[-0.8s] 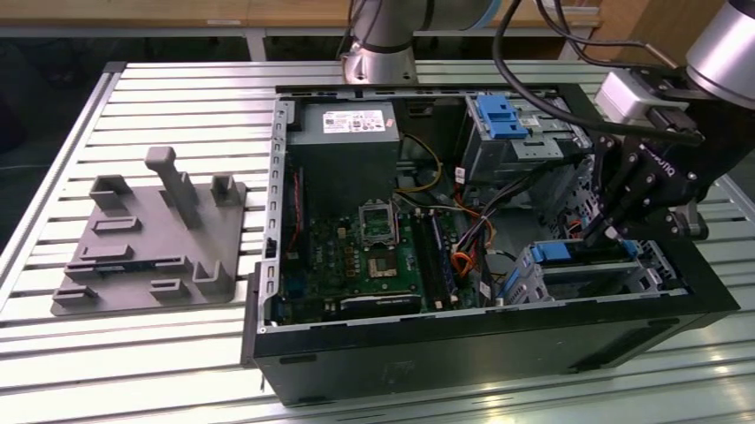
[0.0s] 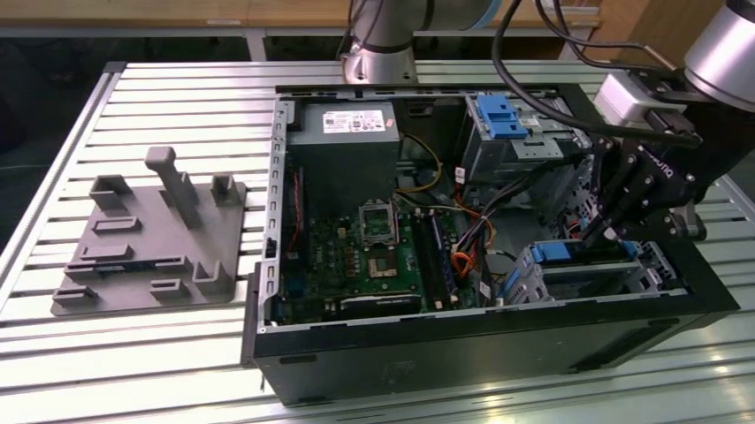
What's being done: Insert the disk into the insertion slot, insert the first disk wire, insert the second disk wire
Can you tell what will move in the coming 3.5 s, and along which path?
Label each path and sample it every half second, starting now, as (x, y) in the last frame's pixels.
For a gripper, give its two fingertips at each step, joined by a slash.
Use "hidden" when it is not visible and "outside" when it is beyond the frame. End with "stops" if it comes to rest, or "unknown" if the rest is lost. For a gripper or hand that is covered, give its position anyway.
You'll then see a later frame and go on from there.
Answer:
gripper: (589, 243)/(591, 246) (589, 244)/(591, 247) (588, 242)/(592, 248) (590, 229)/(601, 248) (600, 216)/(612, 235) (611, 203)/(624, 221) (621, 193)/(632, 208) (625, 198)/(627, 200)

